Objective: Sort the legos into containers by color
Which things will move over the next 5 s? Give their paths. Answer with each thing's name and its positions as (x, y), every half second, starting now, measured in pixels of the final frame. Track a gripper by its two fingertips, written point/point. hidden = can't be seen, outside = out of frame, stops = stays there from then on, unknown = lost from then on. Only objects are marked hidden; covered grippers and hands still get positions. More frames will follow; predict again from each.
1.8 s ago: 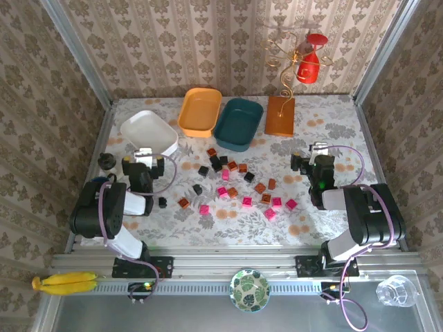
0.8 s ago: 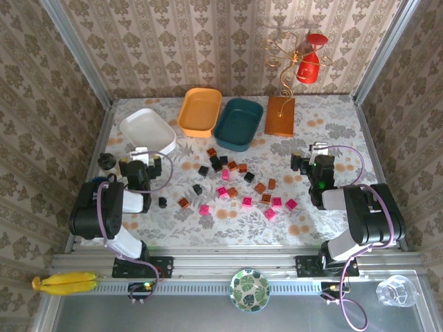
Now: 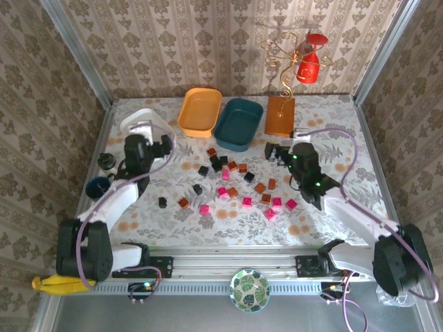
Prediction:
white container: (147, 132) (149, 136) (155, 125) (160, 118) (160, 119) (160, 119) (166, 123) (172, 127) (175, 130) stops
orange container: (200, 112) (200, 112) (200, 112) (201, 112) (200, 114) (200, 114) (206, 117) (211, 120) (214, 122) stops
teal container: (238, 124) (238, 124) (238, 124) (239, 124) (239, 125) (239, 125) (245, 126) (250, 128) (254, 128) stops
robot's left gripper: (140, 136)/(164, 134) (150, 130)/(169, 123) (164, 113)/(181, 106) (186, 106)/(199, 105) (185, 110)/(197, 110) (168, 109)/(184, 107) (185, 120)/(198, 119) (190, 132)/(202, 132) (193, 138)/(208, 138) (173, 133)/(193, 132) (153, 194)/(173, 191)
robot's right gripper: (273, 142)/(297, 144) (257, 151)/(280, 152) (261, 161)/(284, 162) (263, 166)/(286, 168) (263, 167)/(286, 168) (260, 170)/(283, 171) (261, 166)/(284, 168) (275, 154)/(299, 158) (272, 150)/(295, 153) (265, 172)/(287, 172) (250, 175)/(271, 171)

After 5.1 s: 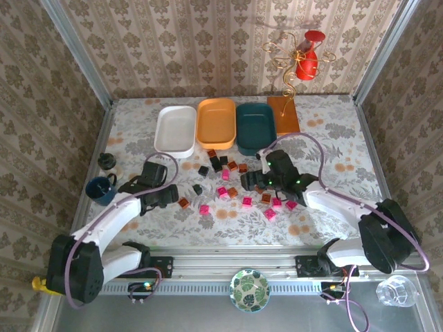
black lego brick: (163, 202) hidden hidden (178, 125) (182, 122) stops
robot's left gripper: (153, 197)/(172, 194) (160, 202)/(168, 200) (160, 161)/(166, 160) (170, 121)/(177, 119) (173, 140)/(190, 139) (189, 178)/(207, 186) (194, 185)/(207, 191) (195, 188)/(203, 192) (173, 143)/(182, 143) (170, 128)/(182, 128) (183, 157)/(198, 159)
robot's right gripper: (244, 178)/(263, 173) (221, 195)/(235, 182) (223, 188)/(240, 175) (229, 178)/(249, 168) (232, 182)/(251, 170) (233, 188)/(251, 173) stops

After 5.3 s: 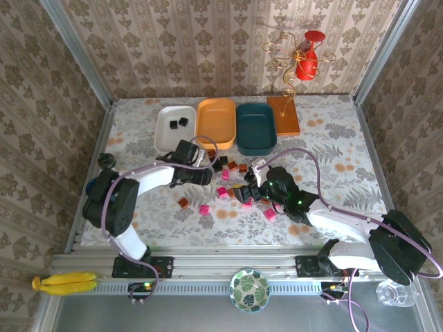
pink lego brick: (222, 192) (222, 192) (222, 192) (222, 192) (222, 192) (222, 192) hidden hidden hidden (220, 124) (221, 124)
robot's left gripper: (194, 174)/(208, 177) (199, 170)/(206, 172) (177, 141)/(183, 141) (167, 131)/(180, 130) (196, 174)/(211, 177) (214, 190)/(227, 200) (216, 189)/(223, 195) (213, 164)/(220, 166) (212, 115)/(219, 116) (198, 124)/(212, 126) (209, 177)/(222, 180)
robot's right gripper: (235, 186)/(255, 172) (236, 185)/(256, 171) (236, 185)/(255, 172) (236, 185)/(255, 172) (240, 182)/(261, 170) (256, 172)/(279, 165) (257, 171)/(280, 166) (249, 175)/(270, 167) stops

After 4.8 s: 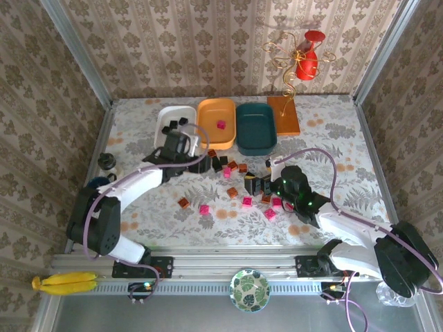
pink lego brick: (226, 172) (226, 172) hidden hidden hidden hidden hidden (208, 123) (208, 123) (208, 123) hidden
brown lego brick: (212, 154) (212, 154) hidden hidden (206, 154) (206, 154) hidden hidden hidden hidden (202, 152)
robot's left gripper: (195, 160)/(209, 162) (218, 180)/(229, 184) (225, 170)/(234, 173) (226, 170)/(231, 172) (214, 127)/(220, 127) (204, 128)/(217, 130) (205, 167)/(218, 169) (209, 165)/(223, 166) (207, 161)/(220, 162) (206, 163)/(215, 163) (207, 134)/(216, 134)

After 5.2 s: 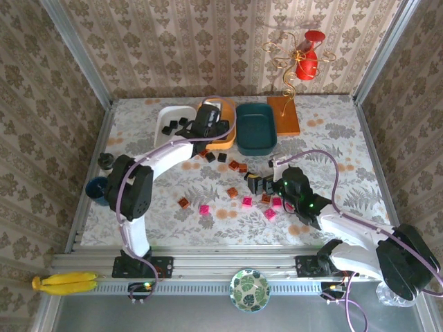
brown lego brick: (202, 152) (202, 152) hidden hidden hidden hidden hidden hidden hidden (256, 131) (259, 129)
robot's left gripper: (215, 124)/(224, 124) (171, 122)/(181, 120) (174, 139)/(190, 137) (197, 161)/(206, 163) (197, 155)/(205, 157) (195, 153)/(205, 156) (197, 150)/(207, 153) (199, 155)/(205, 157) (239, 126)/(245, 129) (248, 114)/(261, 119) (218, 136)/(235, 142)
robot's right gripper: (251, 176)/(272, 168) (251, 175)/(273, 167) (251, 176)/(273, 168) (251, 177)/(273, 170) (251, 177)/(273, 170) (251, 177)/(273, 170) (251, 177)/(273, 170) (251, 177)/(273, 170) (265, 169)/(289, 165) (267, 168)/(292, 165) (270, 171)/(295, 169)

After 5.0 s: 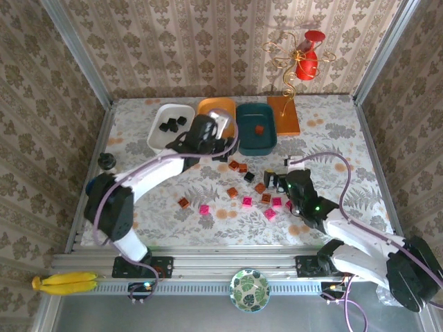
robot's left gripper: (219, 135)/(235, 141) (208, 166)/(224, 171) (208, 168)/(223, 174) (203, 174)/(218, 181) (204, 172)/(219, 179) (203, 173)/(218, 180) (199, 176)/(214, 181) (203, 193)/(218, 199) (198, 208)/(211, 211) (201, 200)/(209, 202) (207, 129)/(214, 130)
robot's right gripper: (270, 170)/(295, 169) (271, 181)/(290, 180) (268, 178)/(278, 177) (269, 178)/(276, 178) (259, 145)/(265, 145) (247, 117)/(259, 118) (245, 164)/(262, 160) (259, 175)/(279, 170) (260, 175)/(279, 170) (259, 176)/(278, 170) (243, 182)/(263, 172)

